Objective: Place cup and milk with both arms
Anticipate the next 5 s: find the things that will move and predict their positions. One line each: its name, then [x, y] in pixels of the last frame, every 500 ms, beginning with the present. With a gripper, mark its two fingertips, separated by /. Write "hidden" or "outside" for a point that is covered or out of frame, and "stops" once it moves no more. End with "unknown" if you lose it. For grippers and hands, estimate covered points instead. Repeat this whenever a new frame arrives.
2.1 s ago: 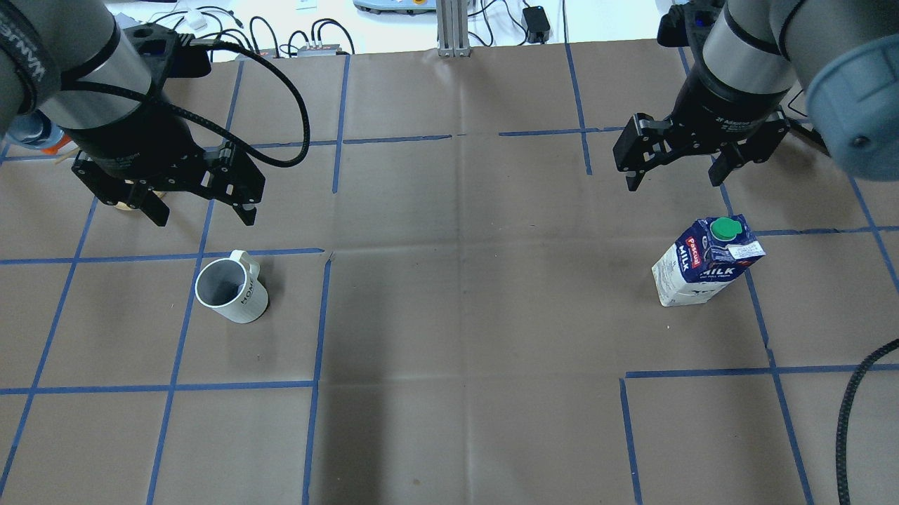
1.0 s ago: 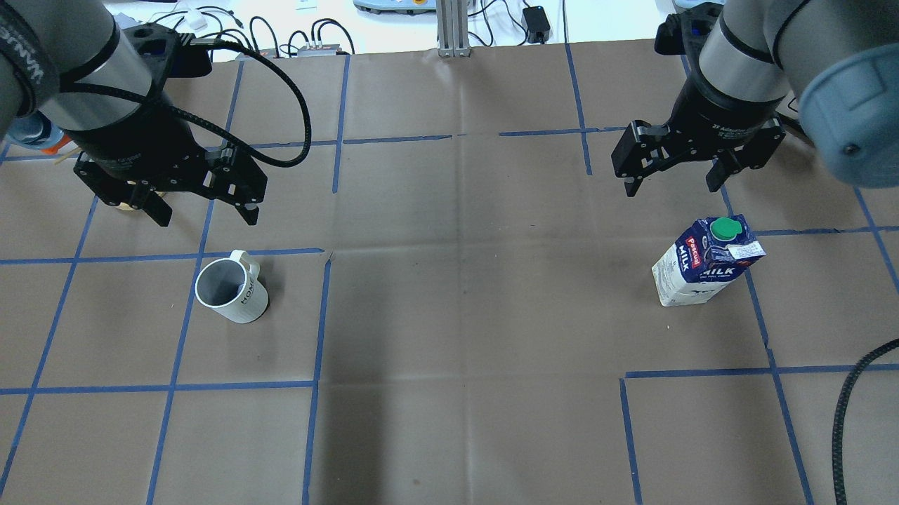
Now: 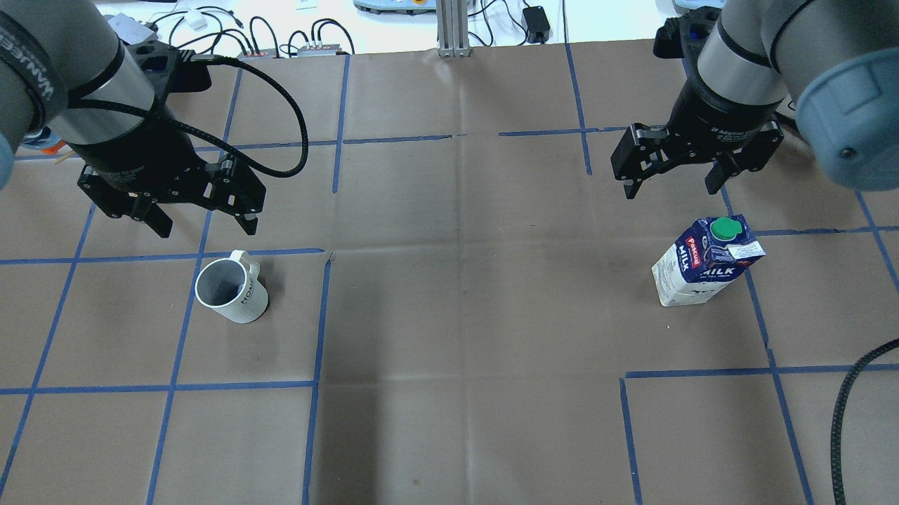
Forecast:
white mug: [232, 289] [232, 289] [232, 289] [232, 289] [232, 289] [232, 289] [232, 289] [232, 282] [259, 235] [335, 177] [401, 162]
robot's left gripper: [172, 231]/[250, 228] [146, 243]/[221, 236] [140, 240]/[205, 235] [144, 254]/[204, 248] [158, 266]/[212, 262] [173, 275]/[221, 272] [189, 285]/[227, 282] [208, 287]/[211, 287] [225, 235]/[227, 235] [314, 173]/[316, 173] [385, 155]/[387, 155]

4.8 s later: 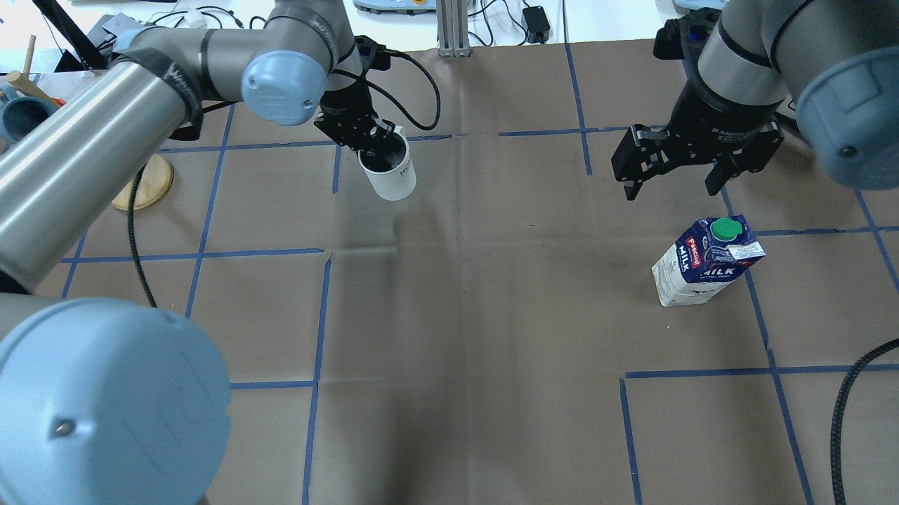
white mug: [388, 164] [424, 158] [432, 160] stops
robot's left gripper: [364, 161]/[366, 161] [404, 151]/[406, 152] [411, 156]/[413, 157] [410, 159]/[412, 159] [403, 161]/[416, 163] [363, 144]/[410, 149] [292, 140]/[352, 144] [212, 220]/[284, 222] [205, 257]/[278, 261] [206, 262]/[278, 266] [197, 261]/[269, 267]
robot's right gripper: [632, 193]/[706, 189] [632, 193]/[706, 189] [636, 193]/[710, 188] [661, 205]/[731, 197] [699, 213]/[766, 201] [709, 224]/[772, 211] [701, 233]/[763, 223] [694, 243]/[755, 233] [692, 245]/[751, 236] [697, 236]/[747, 229] [699, 237]/[743, 231]

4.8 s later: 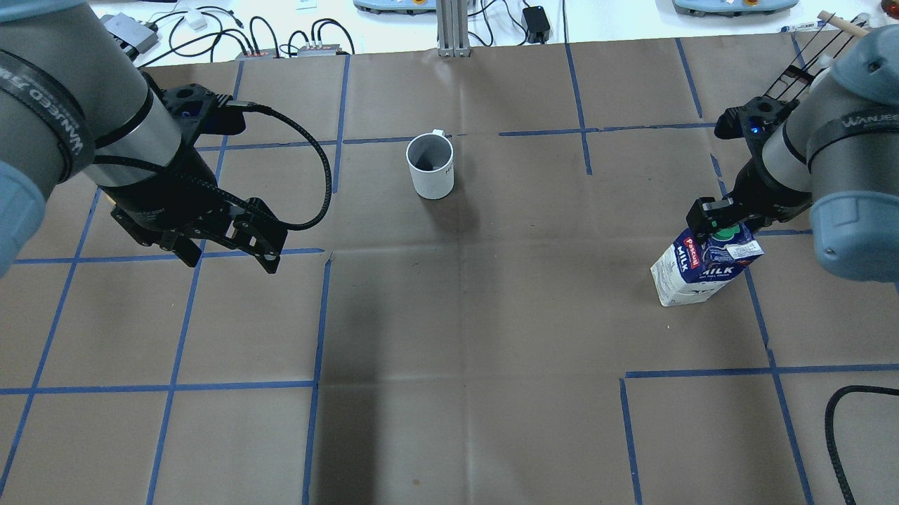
blue and white milk carton: [705, 261] [707, 259] [708, 257] [702, 236] [684, 193] [623, 169] [546, 152] [486, 140] [484, 146] [478, 149] [476, 151]
robot's left gripper: [202, 261]/[273, 267] [194, 263]/[267, 270] [195, 266]/[267, 273] [196, 270]/[268, 276] [196, 270]/[268, 277] [195, 273]/[267, 279] [193, 275]/[265, 282] [187, 274]/[260, 282] [185, 264]/[259, 272] [185, 243]/[259, 251] [185, 244]/[259, 251]
robot's right gripper: [699, 237]/[743, 230] [700, 237]/[742, 231] [706, 236]/[735, 232] [722, 208]/[753, 204] [703, 163]/[734, 160] [600, 108]/[629, 106] [497, 96]/[524, 96] [476, 104]/[501, 104] [473, 113]/[498, 113] [464, 106]/[507, 107] [468, 91]/[524, 93]

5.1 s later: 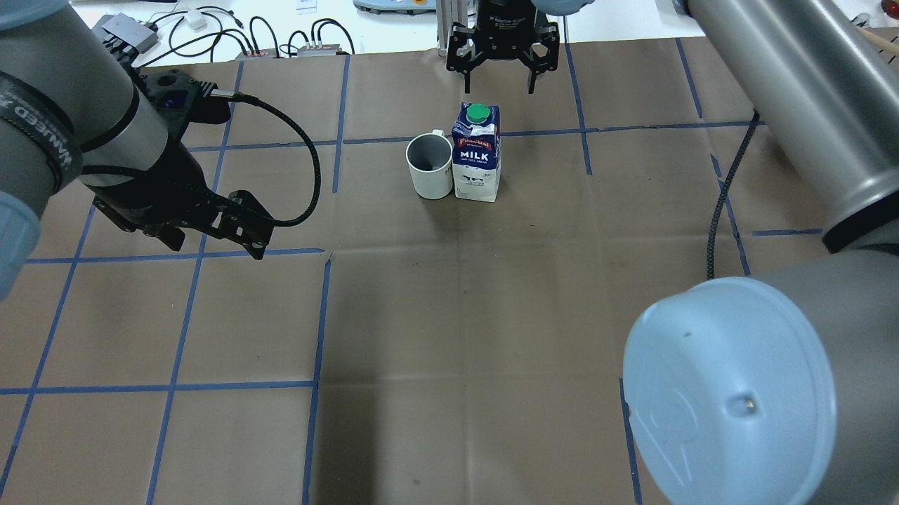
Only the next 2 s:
robot's right gripper: [474, 89]/[532, 90] [549, 92]/[617, 86] [618, 155]/[692, 153] [618, 173]/[693, 176] [620, 168]/[695, 171]

